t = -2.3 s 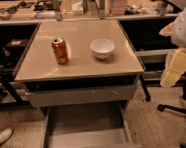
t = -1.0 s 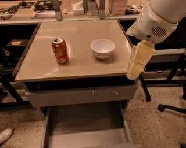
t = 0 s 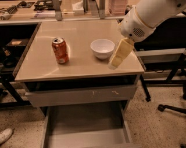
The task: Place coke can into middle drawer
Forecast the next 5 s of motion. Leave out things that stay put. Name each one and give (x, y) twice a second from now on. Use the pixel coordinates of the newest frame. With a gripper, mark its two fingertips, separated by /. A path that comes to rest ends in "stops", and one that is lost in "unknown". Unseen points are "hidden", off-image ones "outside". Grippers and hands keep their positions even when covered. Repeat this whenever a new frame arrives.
robot gripper: (112, 67)/(118, 27) (108, 65)/(115, 26) (100, 63)/(108, 26) (90, 57)/(100, 24) (86, 55)/(97, 24) (76, 59)/(87, 29) (70, 61)/(81, 31) (66, 61)/(77, 31) (64, 60)/(74, 30) (62, 59)/(70, 30) (59, 57)/(66, 29)

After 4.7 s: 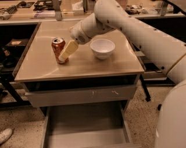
red coke can: (60, 51) (60, 51) (60, 51) (60, 51) (60, 51) (58, 52) (58, 52) (61, 51) (64, 52) (66, 60) (68, 68)
robot gripper: (61, 59)/(69, 29) (58, 59)/(65, 30) (56, 61)/(63, 33) (55, 62)/(61, 34) (54, 62)/(59, 37) (53, 58)/(58, 42) (53, 57)/(58, 43) (56, 56)/(61, 42) (58, 57)/(64, 43) (59, 66)/(65, 51) (59, 74)/(67, 58)

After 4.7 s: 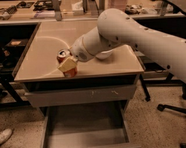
red coke can: (67, 63) (68, 71) (70, 78) (70, 92) (70, 102) (70, 109) (70, 115) (72, 117) (73, 123) (74, 129) (74, 130)
robot gripper: (59, 69)/(66, 53) (59, 77)/(67, 60) (60, 84)/(69, 66) (60, 99)/(69, 81) (60, 108)/(69, 91) (60, 114)/(69, 98) (61, 119)/(70, 105) (64, 121)/(73, 108) (65, 127)/(74, 114) (66, 133)/(75, 121) (65, 133)/(74, 122)

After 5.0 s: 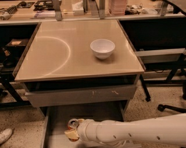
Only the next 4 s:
red coke can: (74, 130) (75, 130) (76, 129) (78, 129) (79, 129) (80, 128) stops
robot gripper: (65, 133)/(74, 122) (67, 132)/(76, 122) (69, 131)/(78, 122) (71, 131)/(80, 122) (72, 129)/(82, 122) (73, 128)/(82, 121) (73, 128)/(82, 121) (73, 128)/(83, 121) (73, 128)/(85, 120)

